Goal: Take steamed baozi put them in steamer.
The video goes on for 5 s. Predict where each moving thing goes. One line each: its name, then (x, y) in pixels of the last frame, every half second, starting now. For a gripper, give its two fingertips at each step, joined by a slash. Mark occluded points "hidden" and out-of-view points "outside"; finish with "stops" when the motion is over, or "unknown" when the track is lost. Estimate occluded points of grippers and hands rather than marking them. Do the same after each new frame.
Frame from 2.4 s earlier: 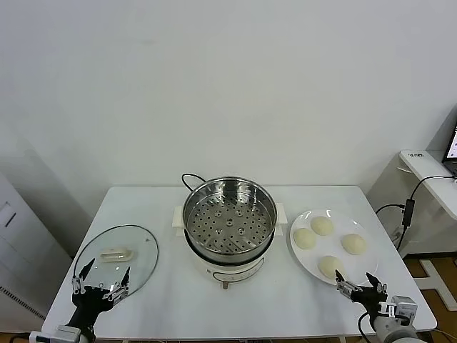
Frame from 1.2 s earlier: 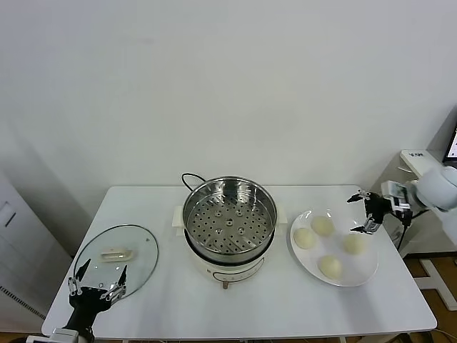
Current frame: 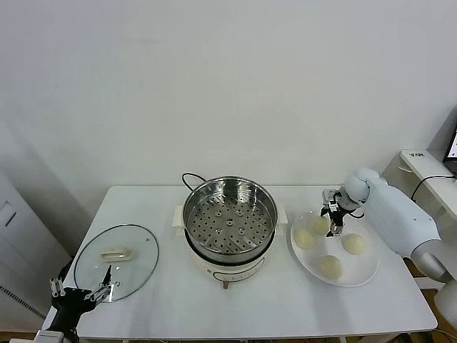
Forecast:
white baozi: (322, 225) (323, 216) (292, 201) (241, 182) (232, 197) (227, 206) stops
robot's left gripper: (72, 259)/(109, 264) (71, 260)/(108, 265) (66, 259)/(104, 264) (61, 256)/(100, 261) (55, 259)/(95, 263) (52, 259)/(93, 263) (54, 259)/(94, 263) (58, 253)/(99, 257) (62, 253)/(102, 258) (57, 256)/(98, 260) (55, 261)/(96, 265)
robot's right gripper: (327, 216)/(330, 237) (331, 217)/(333, 228) (302, 173)/(305, 181) (240, 177)/(249, 184) (224, 195)/(235, 198) (220, 203)/(238, 206) (225, 175)/(247, 191) (292, 175)/(303, 198) (309, 212)/(318, 235) (306, 225)/(313, 248) (309, 233)/(312, 248)

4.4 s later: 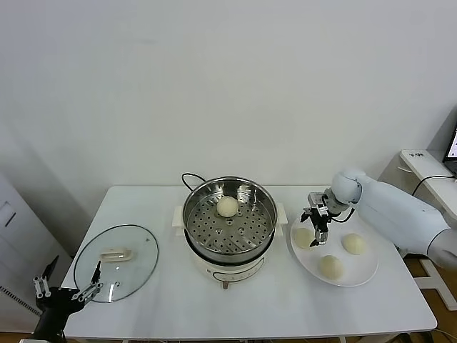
white baozi: (305, 238) (305, 238) (299, 211) (285, 191) (239, 200) (208, 223) (204, 222) stops
robot's left gripper: (57, 255)/(98, 260) (56, 260)/(97, 264) (57, 259)/(98, 264) (59, 254)/(100, 258) (56, 250)/(97, 254) (51, 251)/(93, 255) (51, 251)/(93, 255) (59, 245)/(100, 249) (69, 241)/(109, 246) (72, 242)/(112, 248) (73, 245)/(112, 250)
robot's right gripper: (307, 223)/(314, 247) (308, 232)/(312, 250) (310, 218)/(313, 228) (291, 182)/(294, 192) (243, 199)/(245, 210) (213, 221)/(214, 232) (210, 211)/(210, 235) (247, 181)/(249, 207) (321, 197)/(329, 222) (335, 239)/(346, 264) (330, 255)/(342, 280)

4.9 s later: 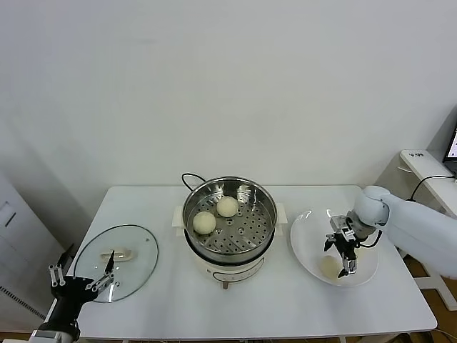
white baozi: (331, 267) (319, 236) (307, 205) (258, 195) (235, 237) stops
robot's left gripper: (73, 244)/(112, 250) (72, 245)/(111, 250) (67, 243)/(107, 248) (61, 244)/(102, 248) (52, 246)/(95, 249) (51, 245)/(93, 249) (55, 242)/(97, 246) (60, 238)/(102, 243) (66, 239)/(106, 244) (65, 242)/(105, 247) (61, 241)/(102, 247)
robot's right gripper: (331, 252)/(343, 278) (335, 262)/(341, 276) (319, 215)/(324, 226) (254, 191)/(265, 200) (230, 235)/(244, 236) (223, 239)/(250, 239) (248, 191)/(272, 208) (322, 187)/(335, 211) (348, 220)/(357, 243) (354, 231)/(361, 254) (358, 235)/(361, 245)

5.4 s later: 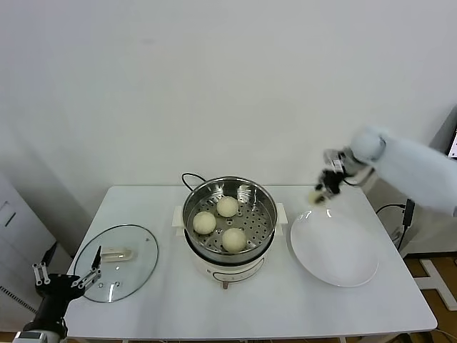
white baozi: (317, 197) (261, 182) (258, 209) (256, 217) stops
robot's left gripper: (57, 242)/(99, 246) (53, 243)/(95, 246) (52, 242)/(95, 246) (48, 246)/(91, 249) (48, 244)/(91, 248) (61, 243)/(101, 247) (68, 245)/(107, 251) (67, 249)/(97, 263) (104, 249)/(116, 266) (107, 239)/(114, 257) (109, 231)/(115, 245)
robot's right gripper: (322, 197)/(323, 205) (267, 178)/(268, 187) (262, 204)/(264, 213) (261, 207)/(264, 226) (251, 173)/(249, 198) (283, 135)/(263, 149) (320, 195)/(297, 198) (343, 255)/(316, 253) (362, 276)/(333, 273) (372, 287)/(341, 283) (377, 291)/(345, 287)

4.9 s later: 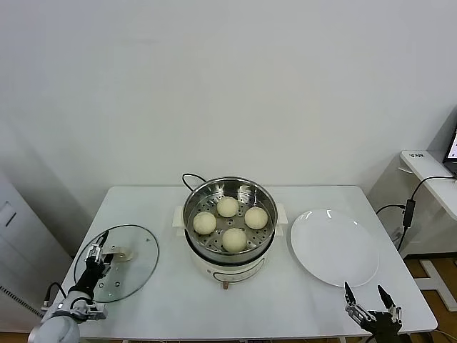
glass lid with cream handle: (116, 263) (114, 259) (106, 232) (141, 206) (206, 211) (228, 215) stops
robot's left gripper: (107, 231)/(114, 248) (112, 233)/(115, 239) (101, 211)/(102, 212) (130, 178)/(131, 179) (197, 180)/(198, 182) (226, 187)/(227, 189) (229, 186)/(229, 188) (227, 186)/(229, 194) (208, 184)/(221, 206) (163, 187)/(188, 205) (117, 203)/(151, 212)
robot's right gripper: (376, 291)/(345, 287) (378, 292)/(346, 288) (370, 288)/(340, 286) (372, 289)/(342, 287) (382, 296)/(351, 293) (382, 300)/(352, 297) (381, 301)/(351, 298) (379, 298)/(349, 296) (371, 288)/(341, 288) (364, 255)/(336, 255) (354, 240)/(327, 240)

